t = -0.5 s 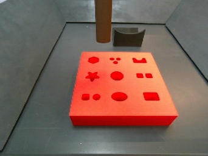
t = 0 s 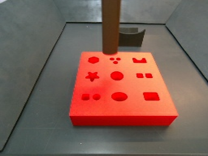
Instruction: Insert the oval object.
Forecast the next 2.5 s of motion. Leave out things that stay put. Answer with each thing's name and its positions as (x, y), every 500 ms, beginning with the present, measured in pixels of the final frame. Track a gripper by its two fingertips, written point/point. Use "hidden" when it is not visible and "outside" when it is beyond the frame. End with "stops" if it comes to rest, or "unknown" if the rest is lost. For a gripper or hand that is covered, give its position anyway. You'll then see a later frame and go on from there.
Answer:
brown oval peg: (111, 16) (125, 29) (139, 49) (128, 59) (125, 64) (120, 67)
robot gripper: outside (115, 9)/(143, 9) (128, 32)/(158, 31) (117, 44)/(145, 43) (115, 51)/(142, 51) (109, 55)/(135, 56)

